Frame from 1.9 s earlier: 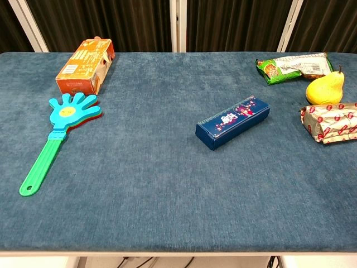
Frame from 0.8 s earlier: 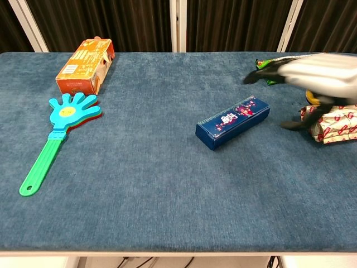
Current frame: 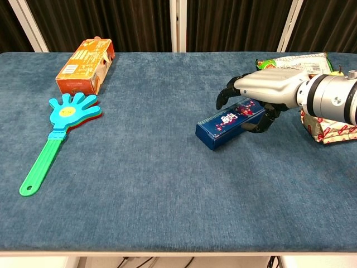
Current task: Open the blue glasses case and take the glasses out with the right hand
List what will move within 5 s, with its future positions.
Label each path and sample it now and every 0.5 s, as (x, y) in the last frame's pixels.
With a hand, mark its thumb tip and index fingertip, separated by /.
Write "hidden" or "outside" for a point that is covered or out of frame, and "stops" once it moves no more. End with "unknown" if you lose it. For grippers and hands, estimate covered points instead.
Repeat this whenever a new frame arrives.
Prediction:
blue glasses case: (233, 122) (233, 123) (230, 122) (236, 121) (234, 119) (230, 119) (228, 119) (228, 119) (211, 125) (194, 134) (189, 137)
wire-frame glasses: hidden hidden hidden hidden (240, 121) (240, 121) (240, 121) (240, 121) (224, 126) (201, 138) hidden
right robot hand: (242, 126)/(218, 108) (240, 124)/(220, 113) (238, 123)/(217, 113) (239, 118)/(220, 110) (227, 116)/(205, 98) (226, 105)/(199, 77) (259, 95)/(237, 76) (290, 103)/(279, 100) (265, 117)/(254, 107) (258, 141)/(240, 134) (230, 162)/(208, 160)

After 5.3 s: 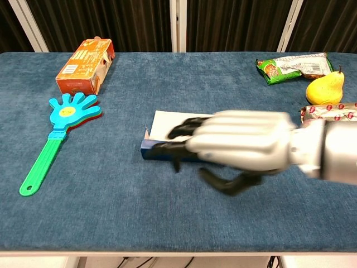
blue glasses case: (187, 137) (201, 132) (221, 124) (229, 121) (229, 121) (198, 122) (199, 119) (200, 120) (200, 120) (200, 120) (201, 114)
wire-frame glasses: hidden hidden (206, 121) (214, 116) (214, 116) (187, 109) (190, 107) (191, 107) (191, 108) (191, 107) (190, 100)
right robot hand: (200, 170)/(177, 171) (176, 142)/(164, 142) (197, 104)/(191, 104) (221, 101)/(211, 94) (205, 117)/(188, 94) (172, 106)/(164, 84) (192, 102)/(184, 88) (196, 101)/(188, 92) (194, 100)/(186, 93) (193, 99)/(186, 94) (192, 91)/(185, 86)

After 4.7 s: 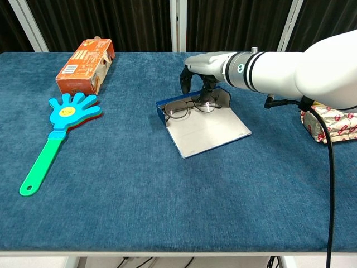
blue glasses case: (201, 120) (202, 110) (205, 107) (206, 106) (206, 102) (205, 106) (204, 116) stops
wire-frame glasses: (191, 107) (190, 96) (195, 94) (201, 98) (207, 106) (213, 125) (217, 146) stops
right robot hand: (193, 99)/(186, 94) (191, 86)/(184, 81) (195, 79)/(188, 74) (197, 79)/(190, 73) (198, 74)/(191, 69) (198, 79)/(189, 72) (195, 94)/(184, 73) (207, 120)/(192, 100) (218, 139)/(204, 132) (220, 142)/(210, 140) (218, 143)/(214, 141)

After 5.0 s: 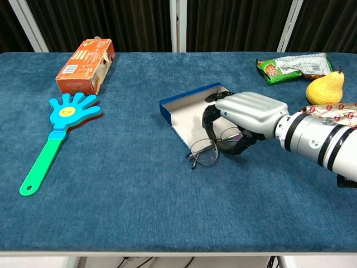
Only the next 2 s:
wire-frame glasses: (218, 147) (209, 138) (165, 153) (137, 161) (137, 161)
right robot hand: (218, 143)/(214, 141) (211, 135)/(208, 134) (174, 145)/(149, 128) (203, 126)/(166, 87) (279, 88)/(243, 32)

